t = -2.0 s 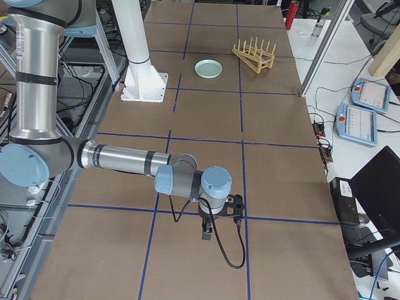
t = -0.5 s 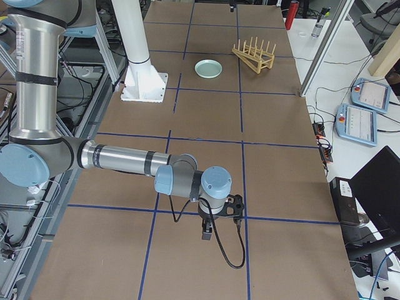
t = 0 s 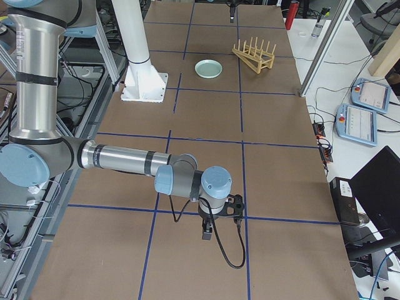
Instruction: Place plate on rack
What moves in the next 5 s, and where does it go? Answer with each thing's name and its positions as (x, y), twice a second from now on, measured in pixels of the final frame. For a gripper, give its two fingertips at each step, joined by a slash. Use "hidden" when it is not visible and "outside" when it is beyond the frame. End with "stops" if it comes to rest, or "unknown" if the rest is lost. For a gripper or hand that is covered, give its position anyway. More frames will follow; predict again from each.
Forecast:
pale green plate: (208, 69) (208, 69) (208, 69) (208, 69) (208, 69) (208, 68) (208, 68) (208, 68) (210, 67) (217, 64) (228, 56)
robot's left gripper: (227, 33)/(228, 38) (219, 50)/(224, 57) (216, 64)/(221, 73) (210, 72)/(214, 80) (210, 75)/(212, 80) (211, 77)/(211, 79) (211, 77)/(211, 78) (211, 77)/(211, 78) (211, 77)/(211, 78) (217, 72)/(217, 72) (235, 53)/(235, 53)

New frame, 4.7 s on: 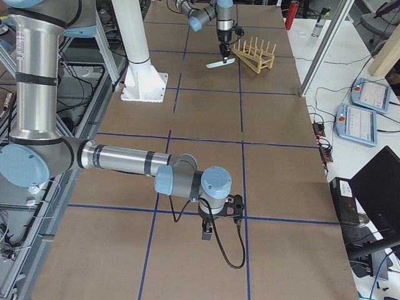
pale green plate: (221, 63) (236, 49) (251, 35) (264, 24) (269, 24) (271, 26) (271, 30) (269, 36) (266, 43) stops
robot's left gripper: (225, 64)/(225, 64) (243, 40)/(243, 40) (260, 18)/(260, 17) (270, 15)/(271, 14) (272, 13)/(272, 13) (274, 16)/(275, 16) (274, 21)/(274, 21) (271, 29)/(271, 28) (269, 35)/(269, 34) (268, 36)/(268, 35) (265, 38)/(269, 33)

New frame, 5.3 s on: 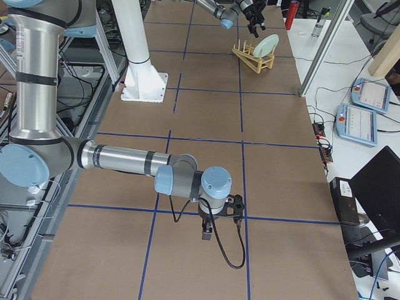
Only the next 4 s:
robot's left gripper: (257, 40)/(263, 33) (248, 34)/(252, 34) (243, 22)/(242, 26) (241, 6)/(238, 12) outside outside stops

